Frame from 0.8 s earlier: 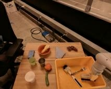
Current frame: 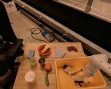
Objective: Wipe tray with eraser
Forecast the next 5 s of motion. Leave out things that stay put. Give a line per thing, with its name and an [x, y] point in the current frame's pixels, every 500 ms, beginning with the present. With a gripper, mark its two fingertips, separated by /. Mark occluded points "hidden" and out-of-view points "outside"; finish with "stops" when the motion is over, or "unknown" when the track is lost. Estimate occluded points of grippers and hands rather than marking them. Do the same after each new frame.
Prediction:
eraser with black felt: [81, 79] [82, 79] [82, 79] [84, 79] [88, 79] [86, 78] [86, 77] [87, 77] [85, 78] [85, 78] [88, 77]
robot gripper: [85, 82]/[85, 77] [86, 82]/[85, 77] [86, 81]/[86, 77] [88, 81]/[88, 77] [92, 82]/[91, 77] [90, 80]/[89, 76] [90, 80]/[89, 75] [91, 80]/[90, 75] [89, 81]/[88, 76] [89, 81]/[89, 76] [92, 80]/[91, 75]

